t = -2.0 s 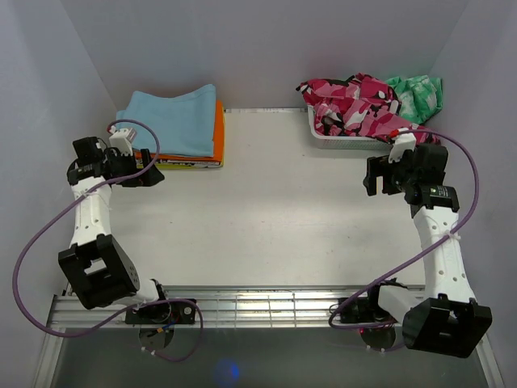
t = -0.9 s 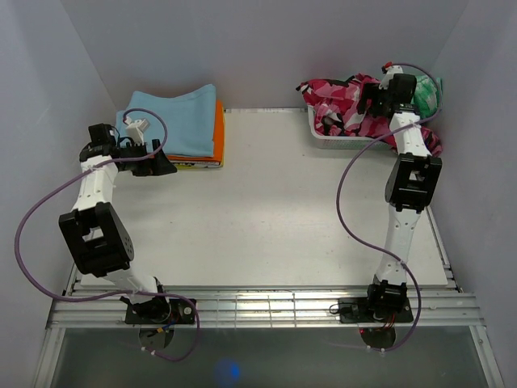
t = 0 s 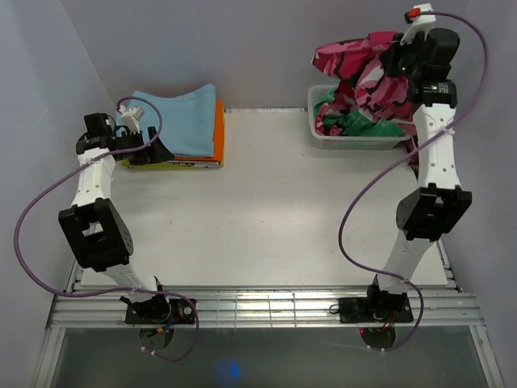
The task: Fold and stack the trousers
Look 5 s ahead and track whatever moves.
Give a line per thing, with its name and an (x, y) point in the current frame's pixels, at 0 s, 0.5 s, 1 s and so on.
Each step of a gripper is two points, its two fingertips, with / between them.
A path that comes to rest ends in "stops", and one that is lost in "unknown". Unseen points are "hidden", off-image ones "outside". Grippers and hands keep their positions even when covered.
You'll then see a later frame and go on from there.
pink camouflage trousers: (369, 83) (344, 139) (319, 195) (296, 235) (277, 230) (264, 228) (266, 227) (267, 226) (270, 226) (271, 225) (267, 212)
robot's left gripper: (156, 158)/(173, 157) (143, 123)/(163, 123) (160, 147)/(180, 158) (224, 231)/(233, 248) (243, 250)/(245, 253) (189, 216)/(189, 216) (187, 173)/(206, 189) (250, 206)/(259, 222) (152, 206)/(170, 217) (164, 243)/(175, 247) (164, 186)/(164, 186)
robot's right gripper: (381, 57)/(383, 56) (346, 100)/(349, 98) (298, 222)/(299, 211) (302, 215)/(315, 191) (314, 192)/(330, 175) (321, 203)/(334, 190) (334, 207)/(346, 196) (348, 229)/(358, 219) (399, 233)/(399, 233) (396, 221)/(396, 221) (383, 205)/(397, 192)

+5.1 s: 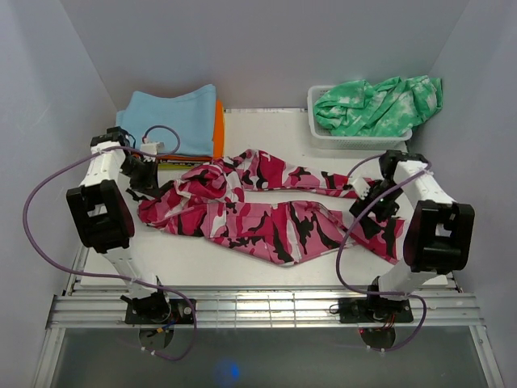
pink camouflage trousers: (266, 209) (265, 208) (261, 201) (255, 196) (260, 220) (262, 221) (263, 221) (261, 224) (263, 241) stops
robot's left gripper: (161, 197)/(161, 197) (162, 201)/(162, 201) (152, 176)/(152, 176) (131, 205)/(131, 205) (120, 222)/(128, 220) (141, 184)/(158, 186) (159, 201)/(163, 201) (140, 200)/(140, 200) (138, 210)/(154, 216) (165, 186)/(181, 192) (181, 213)/(182, 213)
robot's right gripper: (367, 237)/(378, 222) (369, 255)/(377, 242) (391, 186)/(391, 186) (414, 243)/(414, 243) (409, 238)/(425, 219) (365, 187)/(375, 166) (372, 177)/(372, 177) (423, 182)/(423, 182) (413, 190)/(423, 167) (397, 203)/(406, 186) (394, 202)/(405, 184)

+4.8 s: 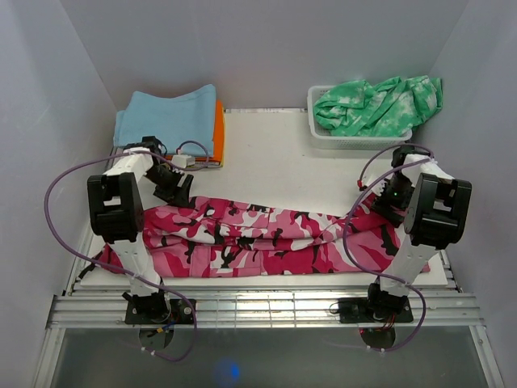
pink camouflage trousers: (263, 241) (262, 237) (259, 226) (255, 219) (253, 217) (252, 216) (258, 223) (258, 224) (259, 223) (261, 221) (269, 227)
robot's left gripper: (174, 204)/(188, 208) (181, 212)/(181, 212) (181, 209)/(181, 209) (174, 189)/(174, 189) (150, 166)/(150, 166) (155, 167)/(155, 167) (156, 173)/(156, 173) (129, 175)/(150, 174) (142, 218)/(155, 220) (139, 238)/(150, 240) (138, 208)/(153, 211)
robot's right gripper: (396, 226)/(404, 208) (387, 177)/(399, 158) (370, 193)/(375, 175) (375, 179)/(376, 179) (398, 164)/(398, 163) (393, 156)/(393, 155) (395, 184)/(396, 183) (401, 169)/(413, 151) (368, 196)/(371, 192) (376, 178)/(383, 169) (375, 195)/(384, 183)

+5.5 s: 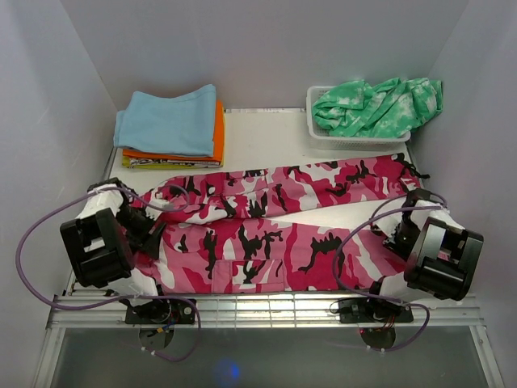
pink camouflage trousers: (277, 234) (277, 234) (277, 234) (278, 233) (281, 229) (290, 230) (290, 230) (290, 230) (289, 229) (272, 226) (272, 226)
robot's left gripper: (147, 251)/(158, 257) (137, 197)/(153, 200) (124, 191)/(142, 188) (141, 202)/(148, 200) (174, 159)/(174, 159) (213, 192)/(227, 207) (187, 204)/(199, 217) (199, 222)/(205, 234) (192, 237)/(195, 242) (151, 208)/(151, 208) (99, 223)/(122, 218)
robot's right gripper: (412, 265)/(419, 255) (383, 181)/(391, 172) (364, 198)/(370, 191) (351, 193)/(358, 185) (345, 179)/(352, 172) (344, 177)/(352, 169) (343, 179)/(351, 172) (344, 182)/(352, 174) (347, 190)/(355, 183) (355, 192)/(361, 185) (372, 194)/(379, 186)

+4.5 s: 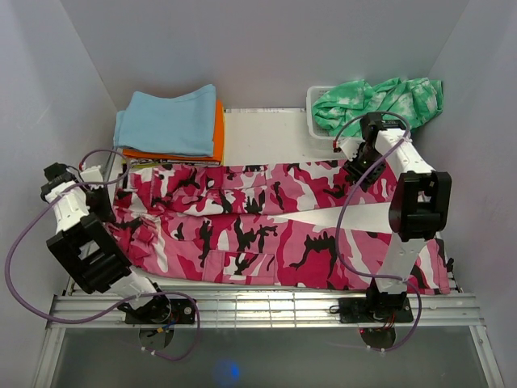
pink camouflage trousers: (272, 226) (272, 226) (272, 226) (270, 228) (267, 229) (267, 229) (266, 231) (266, 232) (265, 230) (260, 226) (259, 226)
robot's left gripper: (112, 219)/(116, 218) (102, 215)/(122, 212) (140, 245)/(146, 245) (116, 244)/(119, 243) (118, 220)/(127, 220) (123, 215)/(134, 215) (141, 214)/(151, 215) (145, 218)/(155, 217) (136, 242)/(145, 239) (108, 175)/(130, 175) (92, 127)/(113, 128)
robot's right gripper: (365, 191)/(371, 184) (378, 207)/(384, 199) (391, 248)/(396, 241) (366, 218)/(370, 212) (357, 175)/(361, 169) (375, 212)/(379, 206) (382, 204)/(388, 197) (393, 268)/(396, 262) (389, 233)/(393, 228) (383, 183)/(395, 167) (386, 148)/(402, 130)

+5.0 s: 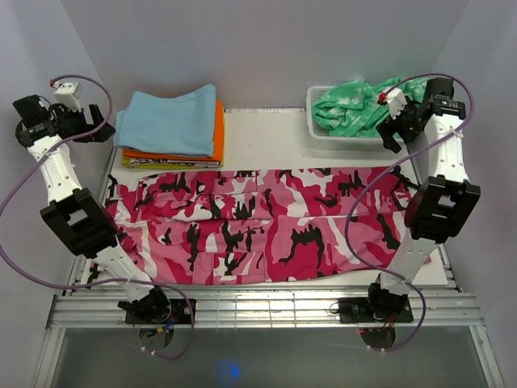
pink camouflage trousers: (259, 226) (259, 226) (259, 226) (259, 226) (259, 226) (259, 225) (261, 225) (265, 226) (269, 238) (270, 230) (268, 231)
robot's left gripper: (92, 128)/(114, 130) (101, 138)/(118, 138) (111, 156)/(126, 154) (108, 160)/(124, 158) (111, 163)/(124, 165) (124, 181)/(131, 186) (128, 186)/(128, 186) (121, 173)/(121, 173) (110, 195)/(110, 195) (121, 244)/(121, 244) (108, 195)/(108, 195)
robot's right gripper: (386, 147)/(402, 130) (394, 170)/(409, 157) (384, 162)/(400, 154) (385, 170)/(399, 165) (391, 175)/(391, 174) (392, 176)/(392, 176) (397, 168)/(397, 168) (407, 155)/(407, 155) (435, 183)/(435, 183) (421, 232)/(421, 232) (432, 171)/(432, 171)

